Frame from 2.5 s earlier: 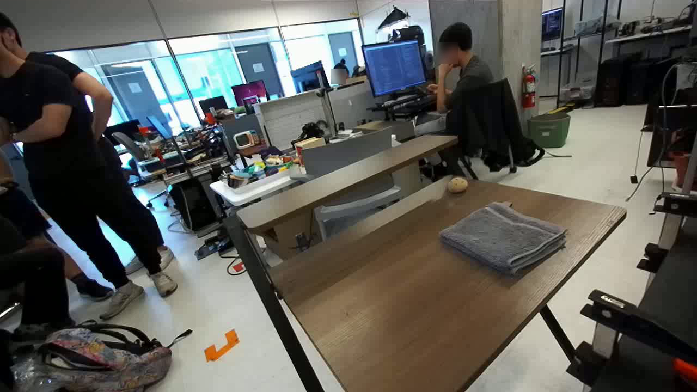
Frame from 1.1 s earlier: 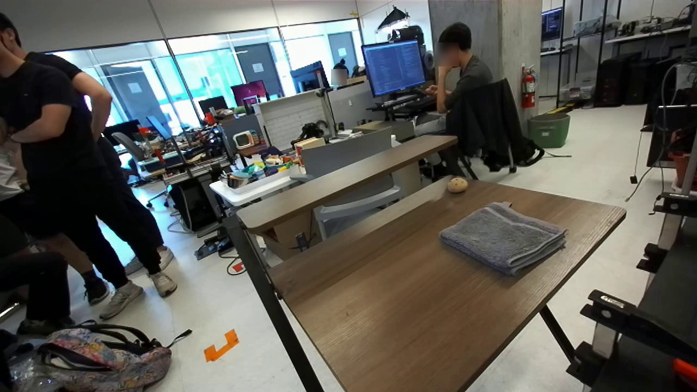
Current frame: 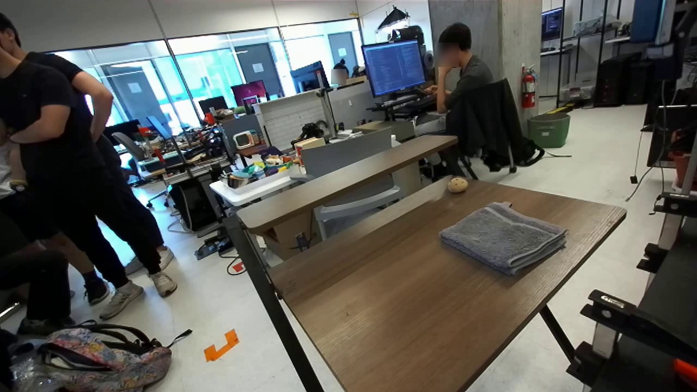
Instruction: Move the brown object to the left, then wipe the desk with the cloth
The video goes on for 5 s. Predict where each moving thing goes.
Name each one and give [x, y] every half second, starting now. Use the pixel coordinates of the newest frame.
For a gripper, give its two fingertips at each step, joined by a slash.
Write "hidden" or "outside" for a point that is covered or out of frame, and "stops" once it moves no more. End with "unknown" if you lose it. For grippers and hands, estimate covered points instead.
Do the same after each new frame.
gripper: outside/[673, 76] outside/[683, 100] outside/[682, 98] outside/[681, 98] [680, 84]/[605, 91] [623, 86]/[556, 87] [609, 74]/[544, 81] [544, 78]/[497, 79] [517, 104]/[481, 103] [512, 109]/[474, 110] [510, 112]/[470, 122]

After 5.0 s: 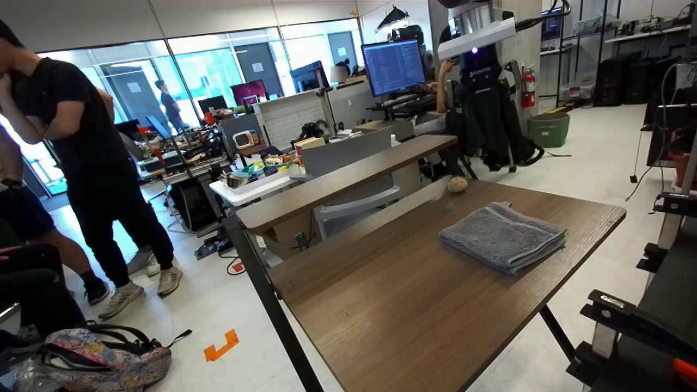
gripper: [510, 112]/[470, 122] [523, 104]/[484, 119] [498, 127]/[463, 138] [477, 169]/[443, 166] [459, 166]/[428, 158] [461, 168]/[430, 162] [483, 170]/[451, 167] [468, 182]/[436, 178] [473, 180]/[441, 176] [472, 184]/[440, 178] [466, 190]/[442, 184]

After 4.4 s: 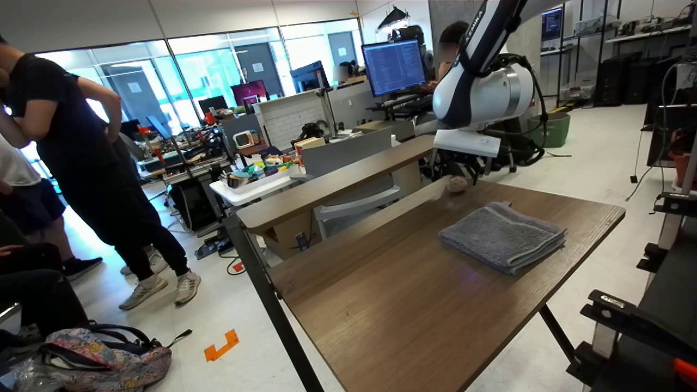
brown spotted plush toy: [457, 185] [455, 185] [441, 187] [409, 193] [377, 198] [332, 191] [341, 199] [367, 217] [377, 240] [385, 246] [386, 247]
gripper: [474, 183]/[442, 178] [467, 189]/[440, 182] [459, 189]/[449, 187] [441, 194]/[437, 193] [400, 199]/[395, 198] [320, 195]/[314, 192] [341, 204]/[336, 202] [371, 224]/[367, 222] [396, 226]/[373, 219] [457, 181]/[412, 185] [478, 168]/[429, 175]

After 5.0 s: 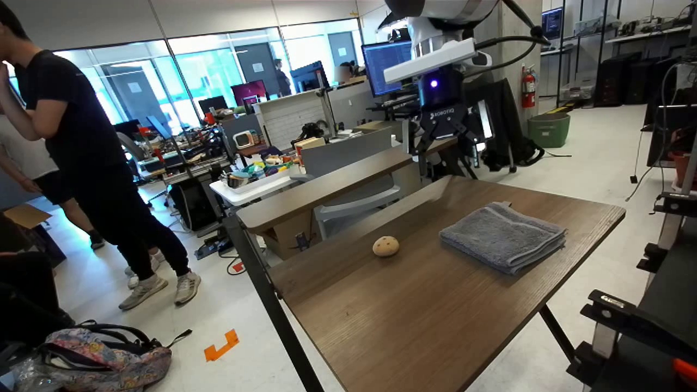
folded gray cloth: [503, 237] [503, 237] [503, 237] [503, 237] [503, 237] [504, 237] [504, 237] [504, 236] [502, 223] [499, 209] [490, 197]
gripper: [478, 168]/[429, 175] [479, 173]/[434, 179] [512, 177]/[467, 189] [513, 176]/[468, 189] [529, 167]/[489, 187] [538, 154]/[501, 175] [512, 202]/[473, 216] [504, 231]/[465, 242] [501, 226]/[463, 237] [503, 216]/[465, 221] [500, 200]/[466, 198]

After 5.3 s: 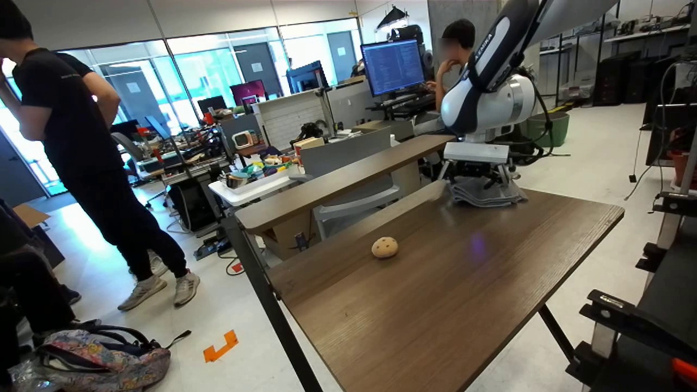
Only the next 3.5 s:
folded gray cloth: [486, 191] [457, 211] [521, 215] [592, 218] [586, 224] [541, 250] [503, 274] [495, 279]
gripper: [489, 198]/[457, 195] [459, 219]/[424, 221] [498, 232]/[463, 247] [586, 204]/[558, 234] [578, 213]/[554, 244] [536, 240]/[504, 263] [489, 266]/[450, 280] [492, 264]/[453, 278]

